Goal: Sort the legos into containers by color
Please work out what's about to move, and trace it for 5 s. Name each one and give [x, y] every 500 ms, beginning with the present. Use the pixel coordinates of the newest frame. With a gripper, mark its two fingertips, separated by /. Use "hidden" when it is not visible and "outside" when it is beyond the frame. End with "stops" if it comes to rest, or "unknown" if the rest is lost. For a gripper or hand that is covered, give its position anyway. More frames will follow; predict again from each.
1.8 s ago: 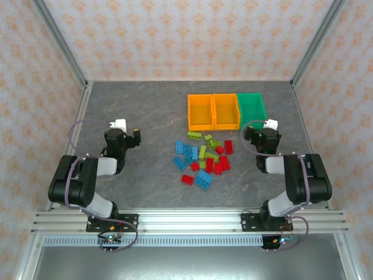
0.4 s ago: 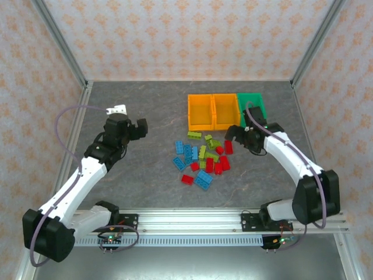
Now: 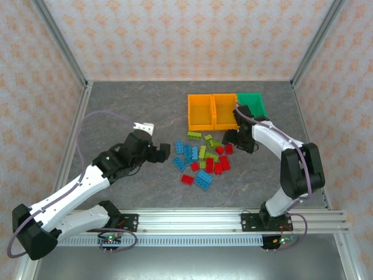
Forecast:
long red brick: [228, 147] [230, 148] [242, 123] [251, 106] [248, 110] [248, 110] [248, 110] [248, 110] hidden hidden [248, 110]
long blue brick: [179, 147] [179, 147] [179, 147] [179, 147] [179, 147] [179, 147] [179, 148] [178, 147] [186, 131] [194, 116] hidden
robot's left gripper: [144, 141]/[166, 145] [153, 146]/[172, 156] [148, 148]/[168, 158] [143, 147]/[164, 152] [157, 138]/[174, 136] [177, 140]/[189, 138] [172, 147]/[183, 144] [175, 143]/[180, 142] [200, 97]/[205, 96] [197, 98]/[207, 97] [147, 90]/[162, 91]
robot's right gripper: [227, 144]/[243, 149] [226, 143]/[235, 146] [241, 124]/[247, 126] [249, 100]/[256, 102] [247, 95]/[260, 102] [236, 120]/[251, 130] [238, 123]/[252, 133] [235, 123]/[250, 133] [235, 122]/[250, 133] [235, 123]/[251, 133] [193, 131]/[210, 137]

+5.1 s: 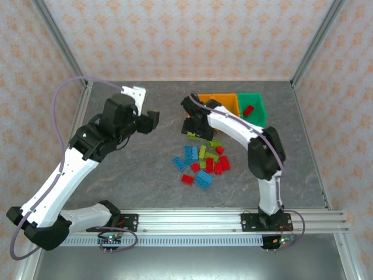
long green brick: [194, 135] [194, 135] [194, 136] hidden hidden [223, 108] stops
small red brick: [220, 150] [220, 150] [220, 150] [220, 150] [220, 150] [220, 150] [220, 150] [220, 150] [221, 151] [228, 146] hidden
robot's left gripper: [138, 107]/[155, 112] [132, 124]/[154, 135] [135, 128]/[156, 140] [134, 131]/[155, 143] [140, 131]/[160, 143] [140, 131]/[160, 142] [151, 131]/[170, 143] [149, 131]/[168, 143] [148, 133]/[167, 145] stops
robot's right gripper: [188, 132]/[205, 137] [185, 130]/[203, 134] [188, 135]/[201, 137] [191, 121]/[203, 124] [221, 95]/[230, 101] [223, 102]/[238, 111] [220, 149]/[234, 155] [215, 151]/[227, 150] [216, 150]/[222, 149] [225, 147]/[229, 146] [252, 107]/[255, 109]

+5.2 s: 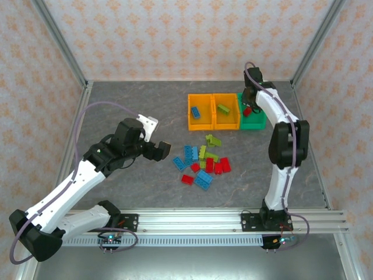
long blue brick: [179, 163] [179, 163] [179, 163] [177, 165] [187, 137] [198, 102] hidden hidden hidden hidden [205, 114]
robot's left gripper: [148, 135]/[168, 145] [147, 141]/[167, 144] [165, 161]/[180, 159] [170, 166]/[181, 162] [169, 156]/[173, 154] [196, 96]/[201, 96] [195, 92]/[207, 92] [161, 103]/[178, 108] [158, 122]/[177, 131] stops
robot's right gripper: [250, 102]/[255, 104] [252, 102]/[262, 107] [256, 115]/[268, 123] [257, 120]/[270, 128] [234, 129]/[247, 136] [224, 129]/[237, 137] [225, 132]/[240, 141] [207, 141]/[223, 144] [209, 139]/[217, 139] [216, 139]/[219, 139] [230, 107]/[232, 107]

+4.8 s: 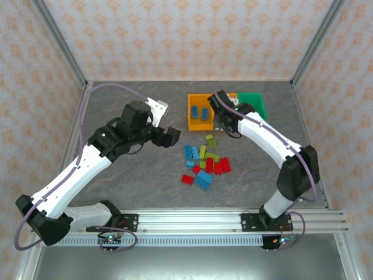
long red brick: [225, 164] [225, 164] [225, 164] [225, 164] [226, 165] [232, 159] [249, 127] [249, 121] stops
robot's left gripper: [159, 121]/[178, 131] [157, 124]/[177, 132] [156, 127]/[175, 135] [165, 129]/[183, 138] [163, 127]/[182, 136] [163, 129]/[181, 137] [160, 128]/[179, 137] [156, 135]/[176, 140] [173, 154]/[188, 151] [180, 150]/[191, 146] [179, 152]/[188, 149]
robot's right gripper: [224, 123]/[226, 124] [224, 95]/[230, 97] [227, 115]/[239, 119] [223, 159]/[235, 163] [220, 160]/[231, 165] [228, 164]/[234, 166] [254, 112]/[259, 115] [249, 97]/[259, 102] [250, 114]/[263, 124] [252, 120]/[265, 131] [251, 121]/[265, 131]

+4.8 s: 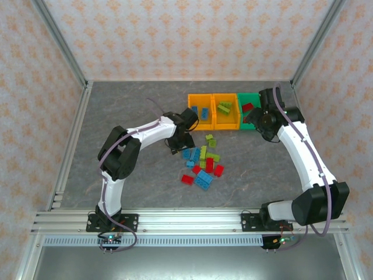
long blue brick: [186, 152] [186, 153] [185, 149] [195, 113] [202, 104] [203, 107] hidden hidden [203, 107] stops
robot's left gripper: [178, 152]/[189, 148] [177, 153]/[189, 151] [182, 150]/[185, 150] [194, 97]/[198, 96] [193, 91]/[202, 90] [154, 99]/[170, 104] [146, 125]/[165, 140] [151, 128]/[168, 143] [151, 128]/[170, 141] [162, 139]/[180, 147] [183, 151]/[198, 155]
robot's right gripper: [252, 120]/[265, 131] [242, 124]/[256, 135] [228, 129]/[243, 138] [212, 136]/[227, 144] [213, 135]/[229, 143] [204, 134]/[219, 134] [202, 140]/[214, 137] [206, 139]/[211, 137] [224, 105]/[229, 106] [222, 98]/[233, 101] [242, 111]/[257, 117]

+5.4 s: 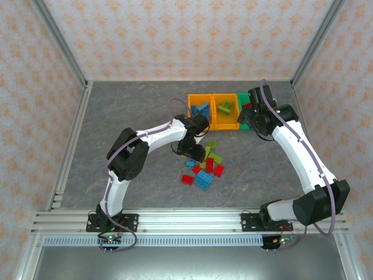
long light blue brick: [196, 155] hidden hidden hidden [199, 116] hidden [199, 116] hidden hidden hidden hidden
small green brick: [212, 143] [212, 143] [212, 143] [212, 143] [212, 144] [211, 145] hidden hidden hidden [223, 103] [223, 103]
robot's left gripper: [187, 157]/[199, 161] [192, 156]/[196, 158] [194, 104]/[199, 105] [196, 100]/[207, 100] [165, 99]/[180, 103] [157, 121]/[176, 131] [160, 123]/[179, 133] [165, 129]/[184, 140] [164, 131]/[184, 142] stops
robot's right gripper: [244, 119]/[260, 126] [240, 127]/[255, 135] [240, 127]/[253, 137] [232, 130]/[246, 140] [210, 142]/[227, 146] [206, 144]/[216, 145] [223, 116]/[228, 119] [222, 100]/[235, 106] [207, 137]/[223, 144] [203, 146]/[212, 150] [205, 149]/[209, 150]

